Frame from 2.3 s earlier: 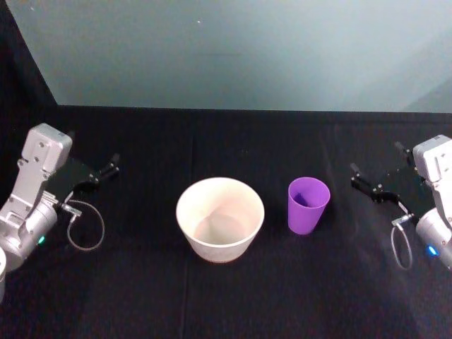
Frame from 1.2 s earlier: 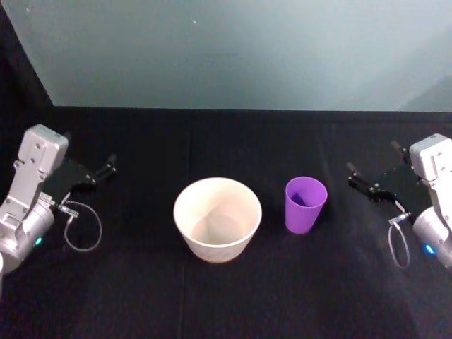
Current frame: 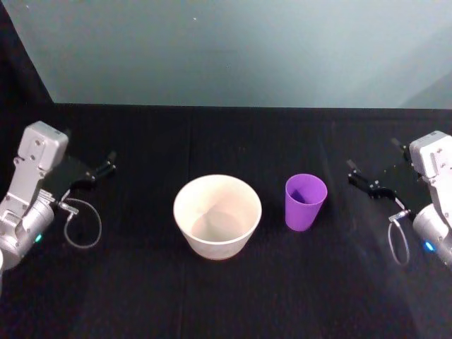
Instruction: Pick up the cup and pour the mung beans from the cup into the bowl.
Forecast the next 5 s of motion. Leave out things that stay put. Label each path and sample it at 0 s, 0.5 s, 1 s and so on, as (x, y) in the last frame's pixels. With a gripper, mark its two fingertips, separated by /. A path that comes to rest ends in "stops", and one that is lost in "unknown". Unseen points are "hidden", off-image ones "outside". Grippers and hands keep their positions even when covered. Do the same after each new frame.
purple cup: (305, 204) (305, 204) (305, 204) (305, 204) (305, 204) (303, 202) (302, 196) stops
robot's right gripper: (351, 164)/(392, 143) (351, 164)/(392, 143) (358, 180)/(397, 158) (340, 216)/(374, 189) (309, 225)/(338, 195) (296, 212)/(326, 185) (285, 200)/(315, 175) (280, 200)/(309, 176) (280, 202)/(310, 178) (281, 203)/(311, 178) (284, 199)/(307, 180)

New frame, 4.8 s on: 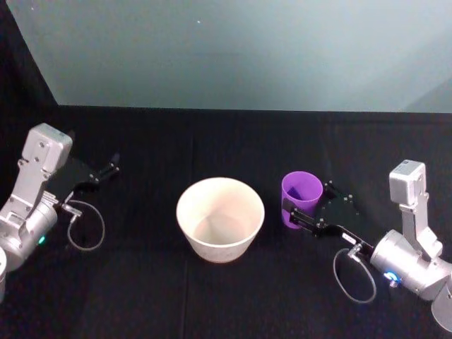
purple cup: (301, 198) (302, 195) (326, 155) (348, 109) (352, 99) stops
robot's right gripper: (283, 200)/(308, 179) (288, 194)/(310, 176) (314, 147)/(340, 131) (336, 97)/(365, 83) (337, 93)/(366, 79) stops

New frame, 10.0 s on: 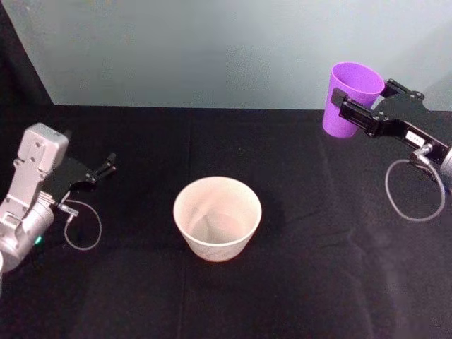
purple cup: (352, 99) (345, 100) (312, 87) (292, 109) (283, 126) (276, 141) (274, 152) (272, 160) (270, 161) (267, 159) (263, 159)
mung beans: hidden hidden hidden (298, 119) (290, 132) (283, 144) (278, 156) (272, 166) (268, 169) (261, 172) (249, 182)
robot's right gripper: (338, 93)/(366, 79) (330, 96)/(358, 80) (295, 88)/(324, 68) (278, 123)/(303, 94) (269, 145)/(288, 112) (266, 153)/(278, 119) (260, 166)/(267, 133) (258, 178)/(260, 147) (257, 179)/(256, 150) (255, 179)/(251, 152) (252, 182)/(246, 156)

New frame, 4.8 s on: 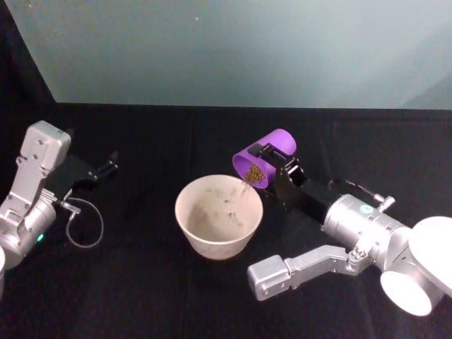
purple cup: (264, 158) (261, 160) (258, 161) (257, 160) (257, 157) (261, 149) (269, 145) (279, 145) (286, 146) (289, 144) (294, 147)
mung beans: (255, 174) (240, 194) (225, 213) (219, 221) (215, 226) stops
robot's right gripper: (254, 180)/(249, 154) (251, 183)/(244, 159) (251, 185)/(242, 163) (250, 182)/(240, 162) (251, 177)/(239, 160) (251, 174)/(239, 158) (260, 161)/(260, 135) (268, 157)/(287, 126) (273, 149)/(297, 127) stops

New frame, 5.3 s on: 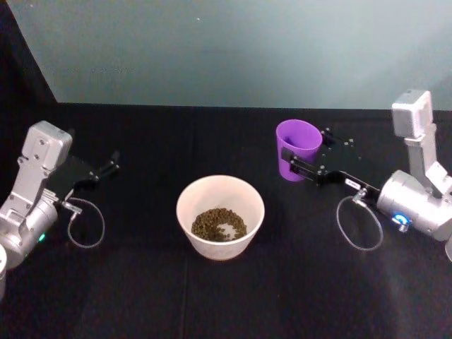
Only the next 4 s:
purple cup: (297, 149) (303, 162) (302, 177) (299, 183) (297, 190) (296, 189) stops
robot's right gripper: (282, 152)/(304, 131) (288, 163)/(309, 146) (287, 178)/(308, 160) (282, 191)/(302, 171) (281, 191)/(301, 172) (278, 196)/(306, 170) (278, 194)/(306, 168) (296, 168)/(327, 144) (331, 137)/(371, 122)

